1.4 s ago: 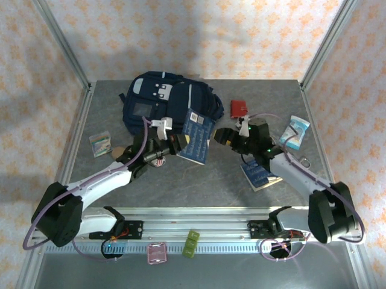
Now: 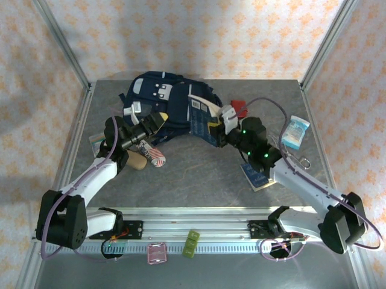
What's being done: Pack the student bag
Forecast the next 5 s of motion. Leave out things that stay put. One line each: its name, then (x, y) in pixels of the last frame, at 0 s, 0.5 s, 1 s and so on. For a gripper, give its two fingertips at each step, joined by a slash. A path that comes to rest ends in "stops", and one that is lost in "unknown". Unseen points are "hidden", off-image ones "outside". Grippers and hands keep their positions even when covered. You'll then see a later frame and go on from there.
blue book with yellow label: (205, 120) (203, 127) (201, 133) (200, 138) (200, 138) (201, 138) (199, 129) (189, 101) (193, 104) (211, 110) (242, 111)
left gripper: (168, 115)/(166, 119) (173, 118)/(171, 122) (179, 121)/(175, 126) (184, 125)/(178, 130) (186, 127)/(181, 132) (187, 129)/(183, 133) (185, 124)/(182, 127) (175, 103)/(173, 108) (178, 106)/(177, 110) (189, 109)/(187, 113) (199, 98)/(197, 103)
right gripper: (208, 123)/(211, 127) (206, 129)/(210, 132) (205, 134)/(208, 137) (203, 139)/(207, 142) (203, 140)/(207, 143) (203, 140)/(207, 143) (210, 130)/(222, 129) (216, 105)/(231, 105) (208, 110)/(209, 116) (213, 110)/(214, 115) (242, 111)/(244, 116)

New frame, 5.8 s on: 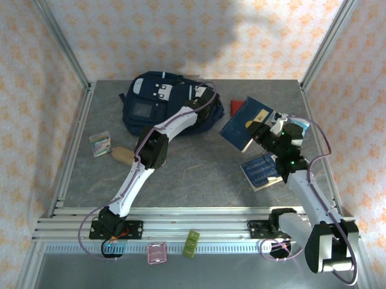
navy backpack: (172, 105) (173, 110) (177, 113) (184, 115) (185, 115) (185, 115) (188, 117) (214, 127) (209, 127) (183, 112) (177, 109)
blue book with yellow label: (247, 124) (244, 125) (232, 123) (216, 120) hidden hidden hidden hidden hidden hidden hidden
left gripper: (215, 102)/(212, 108) (209, 100)/(207, 104) (204, 96)/(203, 100) (201, 93)/(200, 96) (200, 90)/(199, 94) (197, 89)/(196, 93) (193, 92)/(191, 98) (198, 101)/(197, 111) (193, 109)/(192, 117) (193, 112)/(192, 120) (201, 127)/(200, 134)
right gripper: (246, 123)/(247, 128) (244, 124)/(245, 128) (233, 122)/(235, 126) (209, 115)/(210, 120) (193, 112)/(195, 117) (194, 109)/(199, 118) (210, 113)/(223, 129) (238, 126)/(247, 140) (232, 119)/(233, 128) (208, 109)/(209, 117) (205, 112)/(207, 120)

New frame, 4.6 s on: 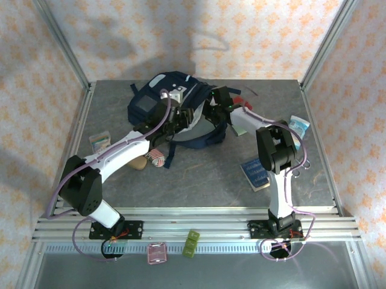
blue book with yellow label: (266, 170) (266, 170) (266, 170) (266, 170) (266, 170) (256, 170) (244, 169) (231, 168) (228, 166) (228, 163) (227, 161)
left gripper: (194, 113)/(192, 120) (203, 130)/(201, 137) (194, 120)/(192, 127) (188, 115)/(186, 122) (195, 129)/(194, 135) (203, 137)/(202, 143) (211, 143)/(210, 149) (220, 150)/(217, 156) (222, 155)/(220, 160) (224, 159)/(222, 165) (225, 163)/(223, 167)
right gripper: (204, 107)/(205, 116) (206, 113)/(208, 122) (205, 110)/(208, 118) (209, 110)/(214, 118) (234, 127)/(238, 133) (238, 138)/(241, 144) (236, 147)/(239, 153) (234, 156)/(237, 163) (234, 160)/(237, 166) stops

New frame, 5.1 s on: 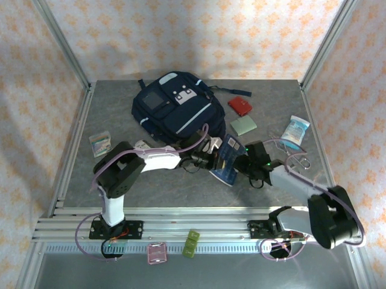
blue book with yellow label: (227, 160) (223, 143) (217, 132) (217, 123) (206, 140) (204, 146) (204, 147) (206, 146) (207, 146) (205, 144) (204, 142)
left gripper: (225, 162)/(223, 167) (219, 149)/(217, 152) (213, 138)/(211, 141) (188, 114)/(190, 120) (179, 109)/(177, 119) (191, 122)/(187, 130) (196, 126)/(191, 133) (197, 125)/(193, 131) (197, 127)/(193, 132) (195, 130)/(191, 134) (195, 131)/(192, 134)
right gripper: (233, 161)/(236, 169) (227, 143)/(228, 148) (225, 132)/(226, 137) (220, 125)/(223, 128) (213, 138)/(217, 142) (206, 145)/(210, 148) (205, 147)/(209, 150) (206, 146)/(210, 149) (207, 145)/(211, 148) (205, 144)/(209, 147) (203, 143)/(209, 146)

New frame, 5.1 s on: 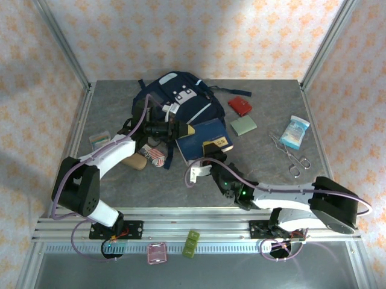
navy backpack: (180, 112) (180, 112) (180, 112) (180, 112) (180, 112) (180, 112) (177, 110) (182, 113) (188, 115) (195, 116) (195, 117)
blue book with yellow label: (204, 141) (189, 109) (195, 107) (213, 110) (238, 116) (245, 126) (245, 128) (226, 122) (206, 116) hidden hidden
left gripper: (195, 131)/(192, 134) (177, 104)/(176, 108) (182, 104)/(181, 108) (187, 104)/(187, 110) (194, 105)/(196, 112) (207, 119)/(205, 127) (213, 114)/(211, 120) (210, 103)/(208, 108) (206, 92)/(204, 96) (206, 89)/(205, 93) (209, 92)/(207, 95)
right gripper: (203, 143)/(209, 146) (214, 113)/(252, 107) (213, 113)/(222, 119) (223, 115)/(225, 122) (239, 120)/(241, 125) (247, 129)/(249, 133) (245, 131)/(247, 135) (226, 123)/(228, 128) (206, 116)/(209, 120) (194, 110)/(197, 115) (212, 117)/(220, 128)

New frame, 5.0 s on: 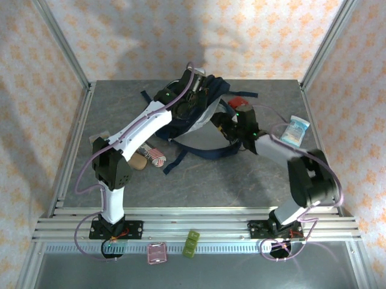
navy backpack: (195, 117) (194, 116) (194, 116) (194, 116) (199, 114) (203, 114) (205, 114) (205, 113) (205, 113) (202, 115) (200, 116)
left gripper: (209, 92)/(207, 95) (227, 101)/(226, 111) (169, 125)/(173, 133) (176, 131)/(177, 135) (177, 124)/(179, 128) (180, 120)/(181, 123) (182, 116)/(184, 120) (183, 113)/(184, 116) (183, 112)/(184, 116) (176, 118)/(177, 121) (168, 116)/(169, 119)
right gripper: (212, 117)/(220, 128) (214, 140)/(221, 149) (207, 143)/(214, 153) (207, 142)/(214, 153) (196, 150)/(202, 160) (187, 148)/(193, 159) (184, 134)/(191, 146) (185, 125)/(193, 138) (192, 128)/(194, 138) (212, 143)/(212, 151) (217, 156)/(217, 162)

